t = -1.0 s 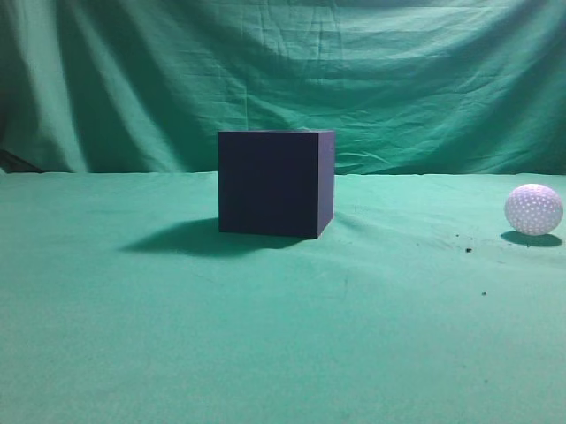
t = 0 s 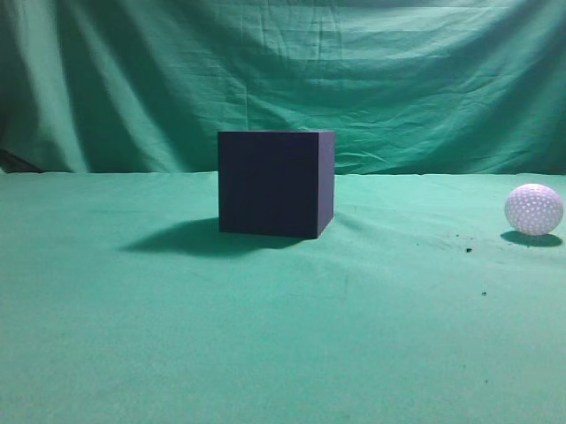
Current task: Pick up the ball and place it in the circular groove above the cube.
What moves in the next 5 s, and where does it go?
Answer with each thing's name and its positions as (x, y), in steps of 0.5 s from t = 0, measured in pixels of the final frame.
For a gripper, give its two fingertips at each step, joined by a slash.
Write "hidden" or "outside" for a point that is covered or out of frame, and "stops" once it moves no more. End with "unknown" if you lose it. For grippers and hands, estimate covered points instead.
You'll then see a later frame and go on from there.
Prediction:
white dimpled ball: (533, 209) (533, 209) (533, 209) (533, 209) (534, 209) (535, 209) (507, 160) (406, 92) (279, 95) (280, 129) (280, 130)
robot's right gripper: outside outside outside outside (518, 132)/outside (514, 214)/outside (509, 203)/(544, 202) (331, 46)/(362, 50) (262, 104)/(293, 106) (248, 112)/(301, 112) (303, 39)/(309, 40)

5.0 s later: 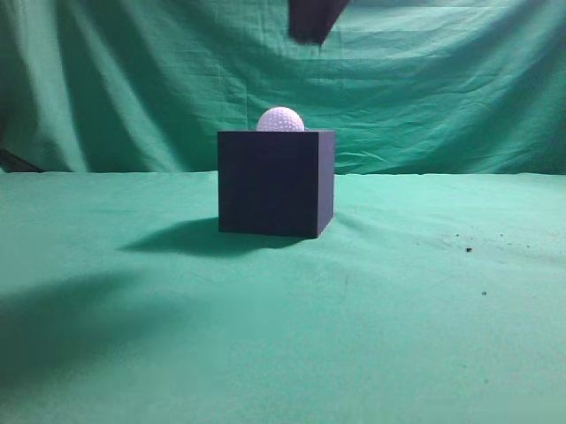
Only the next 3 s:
robot's right gripper: (303, 39)/(309, 40) outside outside stops

